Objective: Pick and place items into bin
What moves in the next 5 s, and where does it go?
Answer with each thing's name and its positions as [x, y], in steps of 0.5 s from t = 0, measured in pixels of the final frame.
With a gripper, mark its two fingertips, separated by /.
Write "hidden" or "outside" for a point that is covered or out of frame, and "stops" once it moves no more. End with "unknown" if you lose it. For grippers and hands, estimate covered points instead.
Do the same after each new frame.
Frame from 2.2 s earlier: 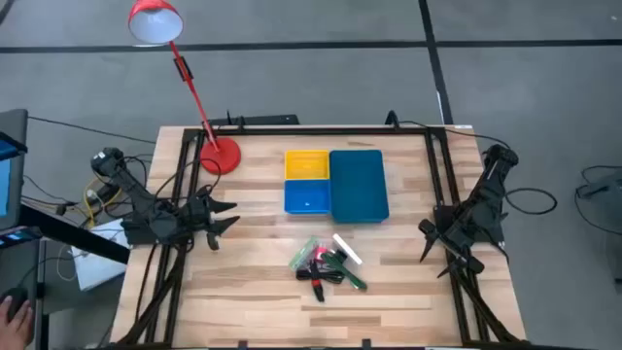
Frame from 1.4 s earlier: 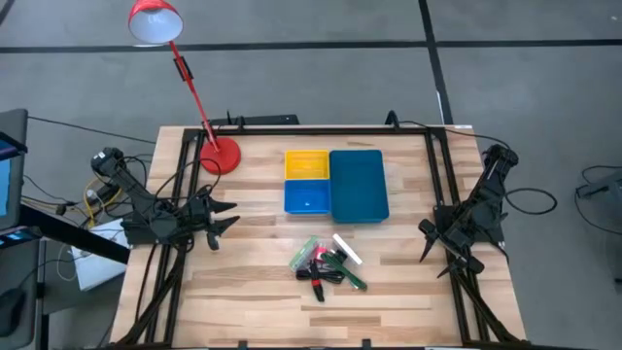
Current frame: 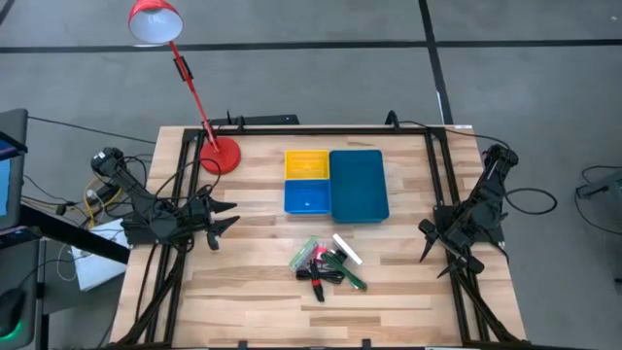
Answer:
robot's right gripper: [436, 277]/[420, 263] [436, 277]/[420, 263] [452, 286]/[434, 276] [453, 287]/[434, 277] [453, 287]/[434, 277] [456, 281]/[436, 267] [477, 266]/[453, 252] [475, 258]/[452, 243] [438, 211]/[426, 195] [431, 200]/[428, 178] [422, 179]/[429, 159]

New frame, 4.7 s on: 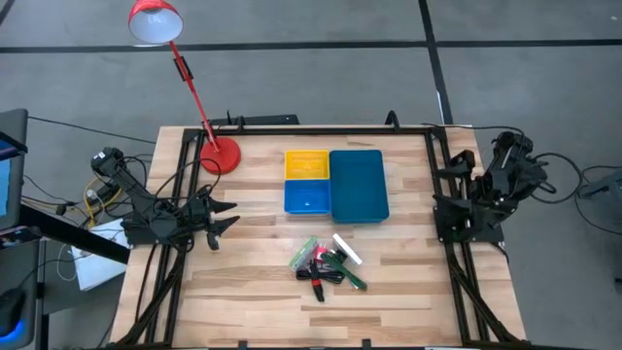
robot's right gripper: [432, 195]/[431, 172] [424, 176]/[432, 157] [427, 180]/[435, 160] [423, 194]/[433, 173] [422, 216]/[427, 192] [375, 236]/[374, 213] [349, 240]/[354, 221] [345, 246]/[353, 228] [346, 252]/[356, 236] stops

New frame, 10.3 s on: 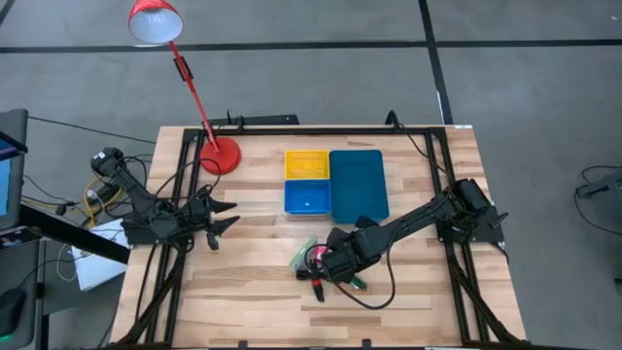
robot's right gripper: [348, 249]/[350, 245] [352, 248]/[353, 244] [353, 248]/[355, 244] [349, 241]/[351, 238] [340, 213]/[341, 209] [332, 162]/[333, 159] [322, 153]/[322, 149] [319, 153]/[318, 150] [316, 150]/[316, 147] stops

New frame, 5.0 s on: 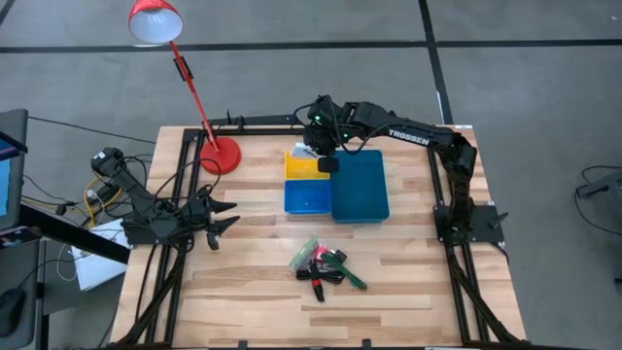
small white box: [306, 150] [306, 151] [305, 153] [306, 155] [306, 157] [307, 159] [307, 159] [307, 159] [307, 159] [306, 162] [304, 166]

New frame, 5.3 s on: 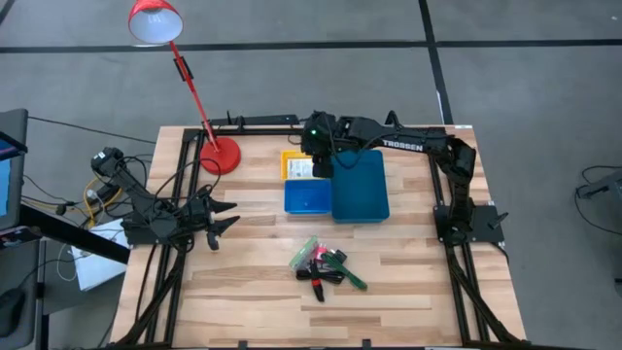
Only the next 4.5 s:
robot's left gripper: [238, 206]/[240, 217] [238, 206]/[240, 217] [238, 206]/[240, 217] [238, 206]/[240, 217] [237, 203]/[240, 214] [238, 208]/[237, 220] [261, 212]/[262, 225] [285, 226]/[288, 237] [291, 235]/[297, 243] [296, 236]/[303, 245]
robot's right gripper: [311, 154]/[311, 144] [318, 164]/[318, 155] [342, 194]/[342, 185] [361, 212]/[362, 203] [367, 231]/[369, 222] [371, 245]/[374, 236] [373, 245]/[376, 236] [371, 240]/[374, 231] stops

